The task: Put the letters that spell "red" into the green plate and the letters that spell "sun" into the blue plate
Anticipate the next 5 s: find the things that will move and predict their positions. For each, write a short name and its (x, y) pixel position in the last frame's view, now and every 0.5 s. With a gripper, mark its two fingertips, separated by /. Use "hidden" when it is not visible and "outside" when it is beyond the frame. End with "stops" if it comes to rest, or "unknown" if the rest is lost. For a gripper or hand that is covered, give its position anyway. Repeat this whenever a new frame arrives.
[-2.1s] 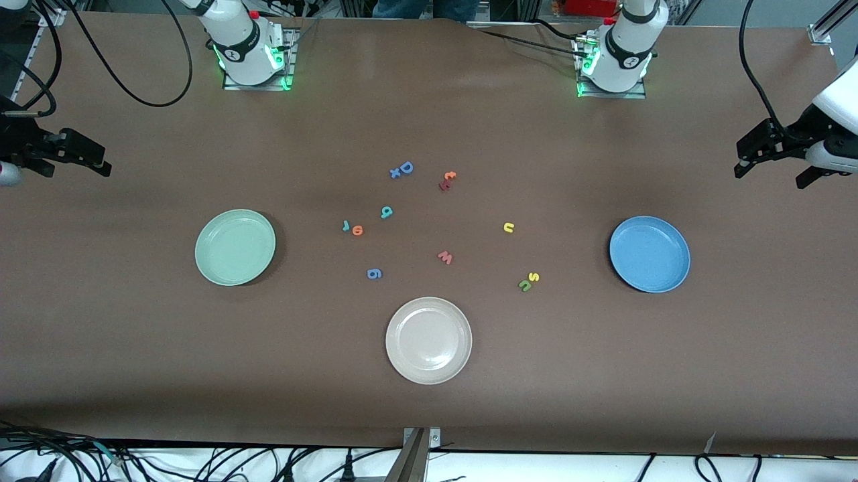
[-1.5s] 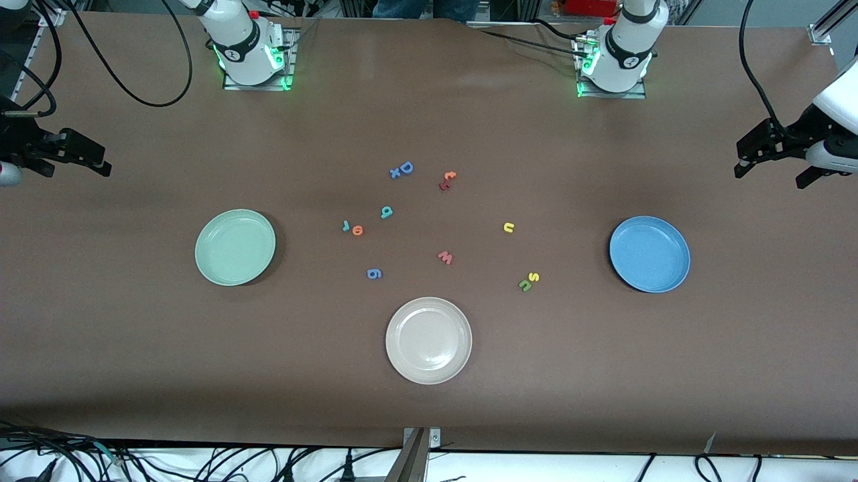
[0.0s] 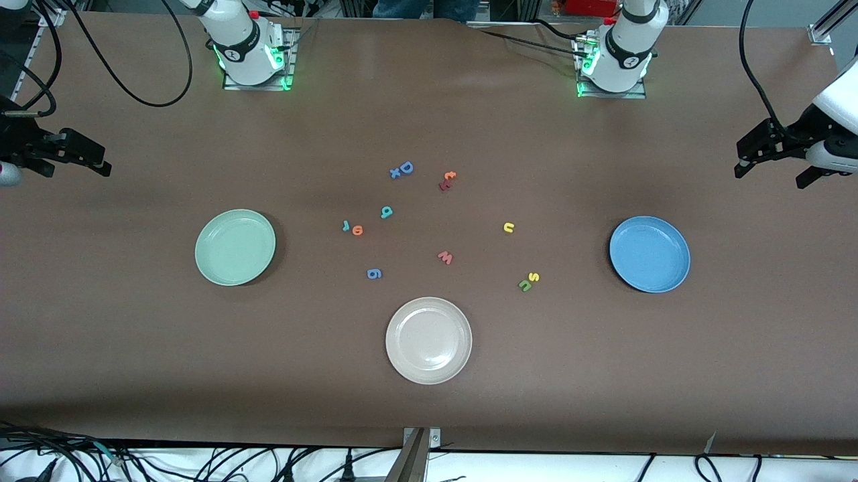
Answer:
robot's left gripper: (739, 173)/(796, 183) (739, 173)/(796, 183) (738, 173)/(795, 183) (743, 181)/(801, 190) (749, 184)/(809, 193) (739, 182)/(797, 191) (660, 190)/(709, 204) (606, 201)/(650, 213) (595, 202)/(639, 210) (554, 210)/(593, 218) (519, 219)/(555, 226)

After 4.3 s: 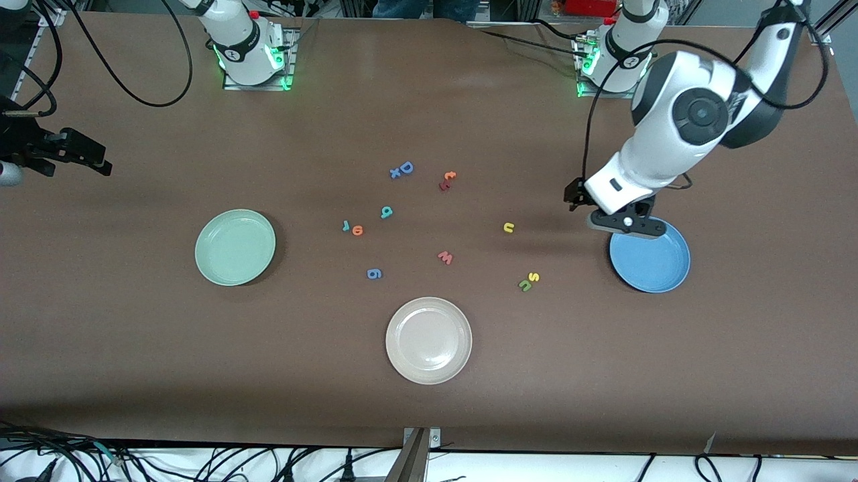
robot's left gripper: (574, 205)/(616, 213) (532, 216)/(569, 225) (508, 223)/(542, 227) (506, 226)/(536, 230) (502, 220)/(531, 224) (502, 221)/(530, 226) (498, 222)/(523, 228) (505, 227)/(517, 230) (531, 244)/(540, 247) (595, 264)/(604, 268) (641, 267)/(650, 272)
robot's right gripper: (56, 172)/(107, 171) (55, 172)/(107, 171) (55, 172)/(107, 171) (55, 172)/(107, 171) (118, 178)/(165, 187) (254, 216)/(293, 230) (329, 216)/(358, 239) (364, 209)/(385, 234) (373, 205)/(392, 229) (379, 205)/(393, 223) (384, 212)/(390, 220)

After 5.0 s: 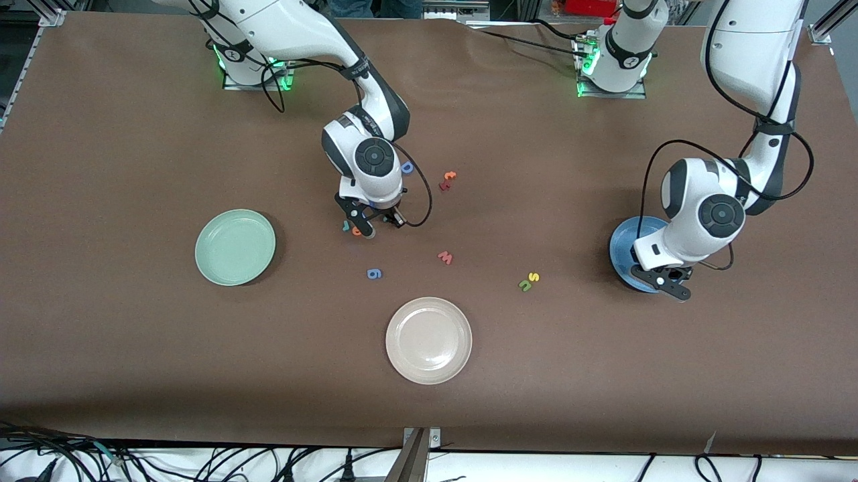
robot's left gripper: (643, 266)/(653, 271) (641, 260)/(664, 271) (592, 260)/(625, 277) (539, 255)/(574, 260) (536, 266)/(568, 256) (531, 272)/(560, 255) (528, 263)/(562, 264) (528, 264)/(557, 269) (522, 267)/(550, 271) (521, 268)/(548, 272) (525, 274)/(551, 278)
robot's right gripper: (384, 212)/(390, 219) (339, 216)/(347, 224) (261, 228)/(271, 234) (232, 237)/(241, 242) (234, 236)/(253, 246) (243, 230)/(274, 252) (306, 221)/(327, 251) (348, 217)/(358, 248) (352, 218)/(358, 246) (353, 220)/(358, 243) (356, 226)/(359, 240)

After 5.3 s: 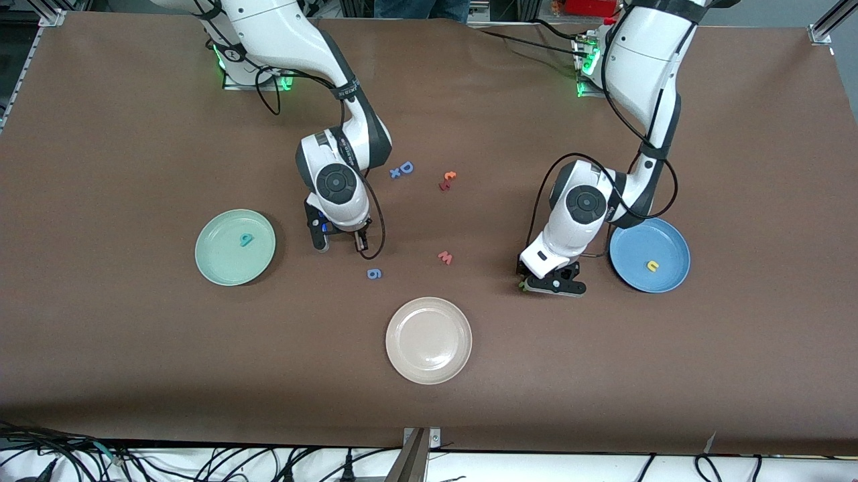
robot's right gripper: (358, 229)/(360, 239) (336, 231)/(340, 240) (264, 234)/(271, 242) (205, 237)/(213, 245) (216, 236)/(223, 242) (210, 229)/(231, 248) (233, 226)/(265, 244) (283, 224)/(320, 231) (320, 225)/(354, 227) (330, 225)/(353, 226) (332, 227)/(349, 228)

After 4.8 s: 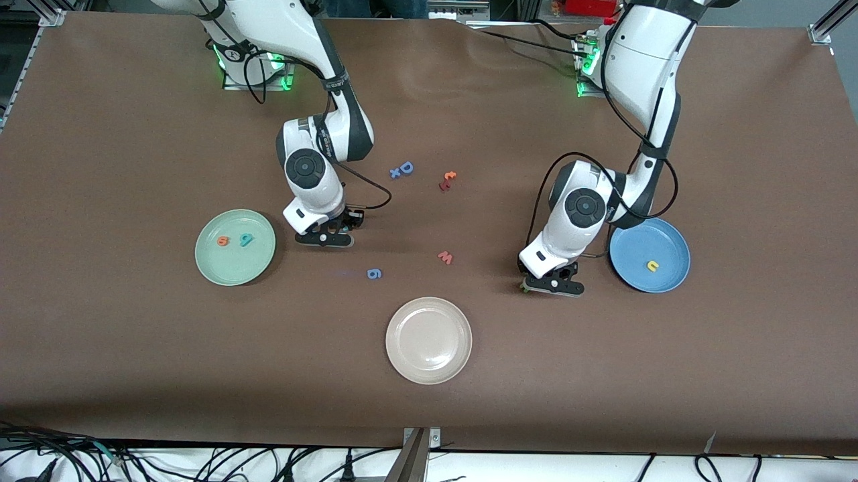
robot's left gripper: (530, 273)/(547, 276) (531, 274)/(546, 277) (533, 276)/(543, 278) (551, 285)/(562, 287) (602, 286)/(612, 291) (629, 264)/(639, 270) (625, 255)/(641, 265) (588, 259)/(620, 277) (527, 259)/(560, 277) (525, 270)/(551, 296) (523, 275)/(545, 299)
robot's right gripper: (331, 226)/(349, 227) (336, 226)/(352, 227) (346, 226)/(351, 226) (335, 229)/(340, 229) (265, 231)/(271, 231) (222, 247)/(228, 247) (227, 260)/(232, 260) (217, 260)/(244, 259) (188, 241)/(224, 238) (157, 220)/(200, 217) (116, 197)/(168, 196)

